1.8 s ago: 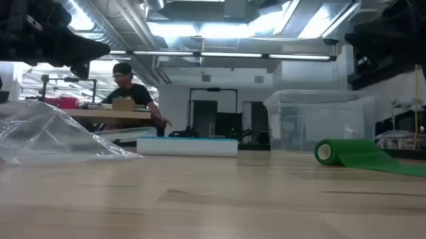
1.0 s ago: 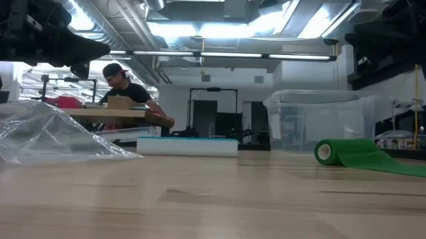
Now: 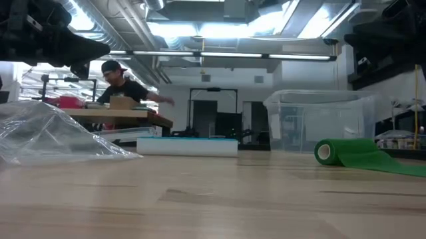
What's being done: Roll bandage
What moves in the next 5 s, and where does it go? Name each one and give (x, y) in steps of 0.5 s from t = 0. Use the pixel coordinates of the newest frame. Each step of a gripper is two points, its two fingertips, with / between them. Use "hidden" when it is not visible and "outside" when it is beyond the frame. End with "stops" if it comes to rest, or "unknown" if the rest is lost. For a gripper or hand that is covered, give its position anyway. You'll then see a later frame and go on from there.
green bandage roll: (358, 155) (358, 155) (358, 155) (358, 155) (358, 155) (359, 156) (362, 156) (357, 151) (318, 125) (265, 92) (289, 82)
robot's left gripper: (110, 51)/(110, 51) (110, 51)/(110, 51) (110, 26)/(110, 26) (120, 48)/(120, 48) (130, 39)/(130, 39) (132, 44)/(132, 44) (132, 47)/(131, 46) (132, 47)/(131, 47) (131, 50)/(131, 49) (131, 50)/(131, 49) (129, 65)/(129, 65)
robot's right gripper: (353, 27)/(345, 36) (354, 27)/(345, 35) (349, 35)/(336, 49) (353, 64)/(335, 79) (347, 89)/(330, 94) (353, 137)/(332, 136) (373, 148)/(346, 149) (376, 162)/(355, 162) (316, 122)/(311, 122) (266, 57)/(264, 55) (298, 48)/(295, 48)

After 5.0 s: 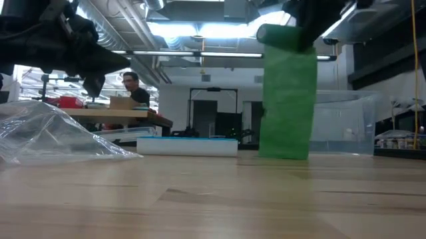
green bandage roll: (289, 82) (348, 97) (391, 118) (391, 149) (372, 168) stops
robot's left gripper: (129, 65)/(129, 65) (129, 68)/(129, 68) (129, 68)/(129, 68) (124, 85)/(124, 85) (124, 86)/(123, 86) (127, 65)/(127, 65) (163, 69)/(163, 69) (219, 82)/(219, 82) (294, 93)/(294, 93) (315, 133)/(315, 133) (305, 157)/(305, 157)
robot's right gripper: (298, 48)/(295, 48) (356, 61)/(348, 63) outside outside outside outside outside outside outside outside outside

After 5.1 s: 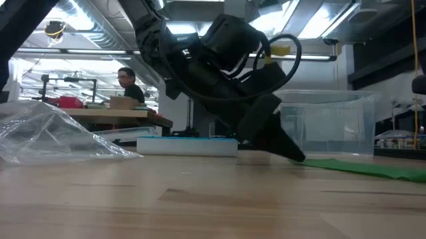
green bandage roll: (373, 169) (376, 162) (378, 157) (379, 156) (379, 157) (375, 159) (374, 161) (376, 166) (379, 165) (381, 165) (377, 165)
white box with blue lid: (187, 147) (184, 146) (180, 146) (174, 146) (171, 146) (173, 146) stops
robot's left gripper: (301, 161)/(301, 161) (281, 166)/(281, 166) (264, 170)/(264, 170) (256, 174)/(256, 174) (261, 176)/(262, 176) (268, 162)/(269, 162) (268, 157)/(277, 159) (313, 114)/(323, 112) (342, 104)/(353, 102) (352, 127)/(363, 129) (331, 159)/(340, 163)

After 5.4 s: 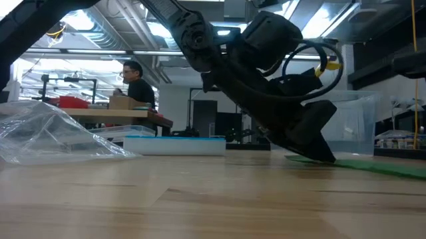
green bandage roll: (373, 166) (376, 162) (377, 162) (378, 161) (382, 160) (382, 160) (381, 159) (381, 159) (380, 160) (372, 158) (367, 157)
robot's left gripper: (313, 164)/(324, 167) (305, 167)/(313, 169) (305, 168)/(313, 170) (304, 168)/(312, 170) (293, 162)/(300, 164) (277, 163)/(283, 164) stops
robot's right gripper: outside outside outside outside outside outside outside outside outside (386, 153)/(385, 152) (367, 150)/(367, 150)

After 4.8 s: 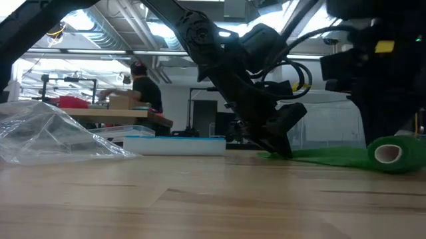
green bandage roll: (366, 157) (369, 157) (370, 157) (370, 157) (364, 156) (355, 155) (354, 155) (347, 154) (336, 153) (327, 152) (325, 151)
robot's left gripper: (279, 165)/(285, 166) (275, 166)/(281, 168) (269, 167)/(275, 169) (268, 167)/(274, 168) (268, 167)/(274, 168) (268, 167)/(274, 169) (264, 166)/(269, 168) (263, 166)/(269, 168) (262, 167)/(267, 170) (250, 171)/(255, 174) (248, 171)/(253, 175)
robot's right gripper: (373, 151)/(372, 151) (366, 150)/(366, 150) (357, 128)/(357, 128) outside outside (407, 150)/(407, 150) (416, 152)/(416, 152) (394, 148)/(394, 148) (369, 142)/(369, 142) (347, 141)/(347, 141) (331, 141)/(331, 141)

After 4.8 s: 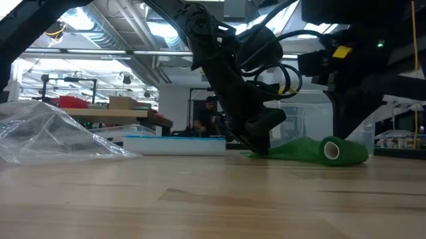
green bandage roll: (324, 151) (326, 151) (330, 152) (335, 152) (334, 152) (322, 152) (305, 150) (298, 149) (292, 149) (290, 149) (288, 149)
robot's left gripper: (250, 171)/(255, 174) (246, 171)/(250, 175) (247, 171)/(253, 176) (263, 166)/(271, 170) (264, 165)/(271, 170) (250, 170)/(257, 175) (242, 172)/(248, 177) (228, 168)/(233, 175) (228, 169)/(232, 176) (227, 165)/(232, 172) (227, 149)/(232, 154)
robot's right gripper: (336, 141)/(336, 141) (339, 145)/(339, 145) (372, 149)/(372, 149) (398, 162)/(398, 162) (403, 167)/(403, 167) (360, 152)/(360, 152) (326, 146)/(326, 146) (339, 150)/(339, 150) (307, 136)/(307, 136) (290, 126)/(290, 126) (295, 92)/(295, 92)

